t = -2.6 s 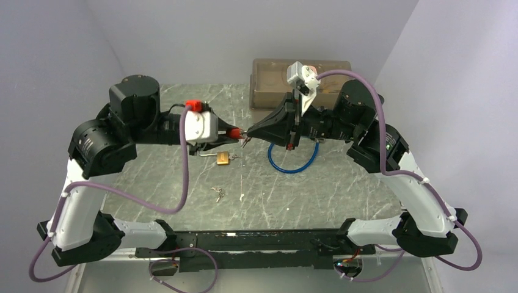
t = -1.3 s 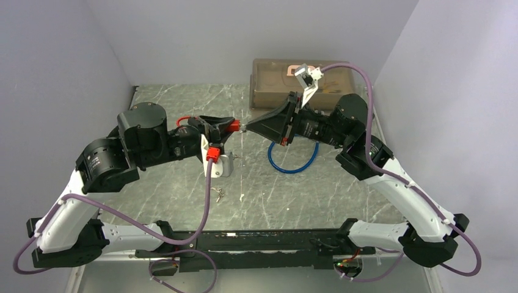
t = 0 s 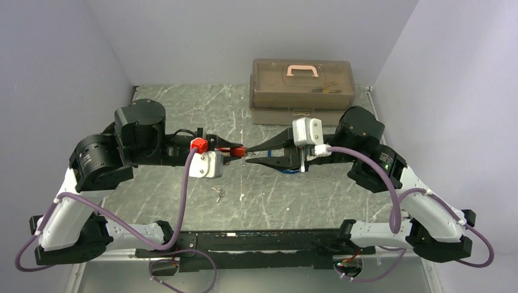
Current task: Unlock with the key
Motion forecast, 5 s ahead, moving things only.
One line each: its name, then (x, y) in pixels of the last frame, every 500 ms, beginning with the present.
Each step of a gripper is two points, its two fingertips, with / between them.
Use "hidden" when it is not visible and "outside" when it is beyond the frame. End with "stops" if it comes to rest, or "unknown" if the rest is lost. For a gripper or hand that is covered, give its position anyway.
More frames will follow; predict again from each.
silver keys on ring: (250, 154) (250, 153) (251, 152) (254, 154) (255, 154) (254, 156) (252, 158) (252, 158) (248, 156) (246, 142) (246, 151)
robot's right gripper: (246, 159)/(245, 151) (257, 154)/(258, 142) (248, 151)/(248, 147) (252, 151)/(253, 151) (254, 150)/(254, 150) (252, 153)/(252, 153) (253, 154)/(253, 154) (253, 154)/(253, 154) (251, 157)/(252, 136) (270, 140)/(273, 128) (258, 133)/(259, 125)

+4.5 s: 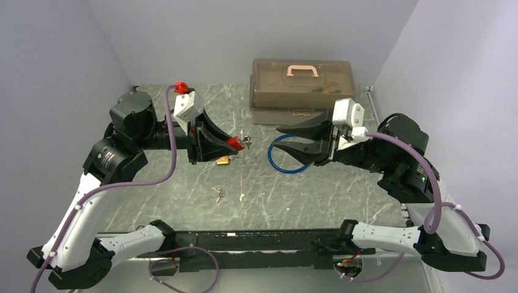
red cable padlock: (225, 146) (223, 155) (222, 155) (221, 154) (220, 154) (218, 156) (214, 165) (217, 170) (219, 152) stops
silver keys on ring: (246, 142) (246, 151) (246, 148) (245, 149) (244, 147) (242, 150) (237, 154) (231, 157) (236, 150) stops
robot's left gripper: (238, 145)/(238, 150) (238, 153)/(237, 158) (237, 151)/(237, 156) (237, 150)/(237, 155) (236, 149)/(236, 154) (235, 149)/(235, 154) (232, 158)/(231, 162) (230, 162)/(229, 166) (230, 149)/(230, 155) stops
robot's right gripper: (270, 140)/(273, 128) (258, 133)/(259, 125) (250, 142)/(250, 137) (249, 142)/(249, 141) (246, 140)/(246, 140) (241, 142)/(241, 142) (231, 151)/(231, 151) (225, 154)/(225, 154) (247, 167)/(248, 161) (260, 159)/(264, 128) (233, 163)/(239, 128)

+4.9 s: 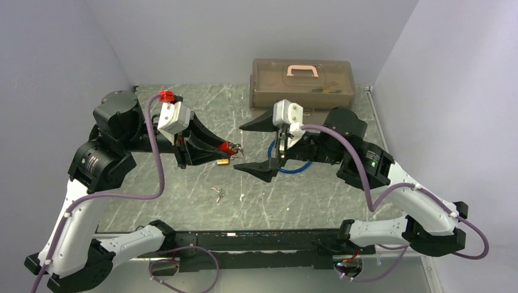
robot's right gripper: (234, 164)/(239, 128) (235, 148)/(243, 121) (248, 139)/(259, 114) (245, 141)/(250, 125) (241, 144)/(241, 141) (238, 146)/(238, 144) (237, 145)/(237, 145) (235, 147)/(235, 147) (231, 147)/(231, 140) (241, 151)/(243, 139) (240, 148)/(242, 138)

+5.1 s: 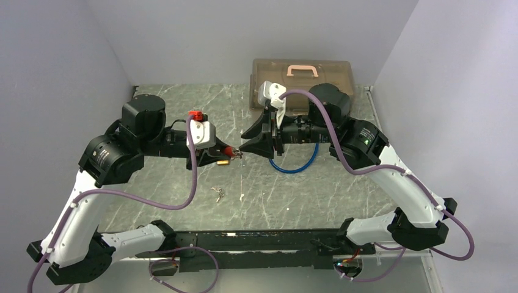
red cable padlock: (221, 151) (221, 152) (219, 152) (217, 153) (213, 155) (210, 155) (204, 149) (207, 141) (212, 142) (217, 148) (224, 155)
silver keys on ring: (239, 154) (239, 157) (237, 155) (236, 157) (234, 159) (232, 159) (234, 153) (238, 144) (243, 145) (248, 153) (250, 162)
robot's left gripper: (230, 151)/(231, 157) (230, 153)/(230, 158) (230, 153)/(230, 159) (229, 153)/(229, 159) (226, 155)/(226, 160) (226, 158)/(226, 164) (227, 150)/(227, 156) (230, 140)/(230, 144) (234, 139)/(234, 142) (237, 145)/(237, 151) (242, 154)/(242, 161)
robot's right gripper: (239, 147)/(241, 137) (235, 148)/(236, 139) (237, 154)/(238, 140) (236, 151)/(236, 149) (233, 153)/(233, 153) (234, 158)/(234, 158) (234, 150)/(234, 149) (237, 140)/(237, 140) (242, 138)/(242, 137) (280, 148)/(280, 132) (266, 153)/(265, 140)

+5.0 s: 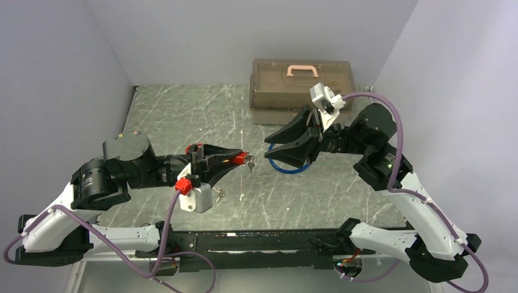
red cable padlock: (224, 155) (227, 159) (231, 158) (230, 157) (231, 156) (233, 155) (233, 152) (231, 152) (233, 150) (237, 139) (233, 127)
silver keys on ring: (250, 162) (249, 158) (253, 158) (252, 156) (254, 155) (256, 153) (254, 150) (252, 150) (255, 149) hidden hidden
robot's left gripper: (242, 155)/(242, 161) (242, 156)/(242, 162) (246, 156)/(246, 162) (244, 154)/(244, 161) (234, 131)/(239, 169) (235, 149)/(236, 156) (234, 155)/(234, 155) (231, 154)/(231, 155) (234, 155)/(234, 155) (221, 121)/(228, 157) (194, 116)/(207, 146)
robot's right gripper: (265, 153)/(265, 140) (256, 174)/(252, 151) (240, 166)/(240, 151) (242, 158)/(242, 151) (246, 155)/(247, 148) (245, 156)/(246, 149) (233, 166)/(237, 137) (235, 163)/(237, 140) (238, 153)/(239, 143) (246, 147)/(248, 144) (240, 121)/(242, 119)

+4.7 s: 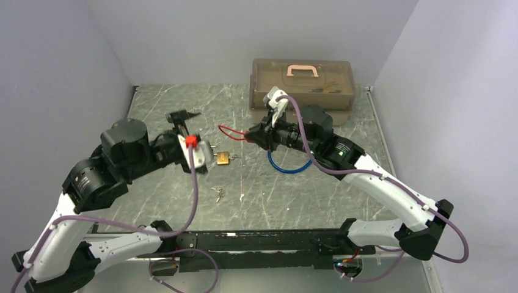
red cable padlock: (238, 134) (229, 120) (223, 123) (222, 125) (222, 122) (213, 124) (208, 127) (201, 133) (199, 137) stops
silver keys on ring: hidden hidden hidden hidden (248, 132) (239, 134) (234, 137) (227, 142) (224, 144) hidden hidden
robot's left gripper: (202, 114)/(213, 147) (188, 115)/(204, 139) (210, 136)/(213, 163) (211, 138)/(214, 157) (203, 132)/(210, 159) (204, 135)/(209, 158) (203, 136)/(206, 145) (202, 134)/(207, 148) (205, 141)/(205, 141) (206, 145)/(206, 145) (205, 145)/(205, 145)
robot's right gripper: (246, 133)/(248, 131) (239, 115)/(241, 113) (235, 120)/(236, 118) (237, 122)/(238, 121) (238, 120)/(239, 119) (224, 121)/(226, 120) (222, 125)/(223, 124) (215, 129)/(215, 128) (210, 133)/(211, 132) (210, 140)/(211, 137) (210, 141)/(210, 139)

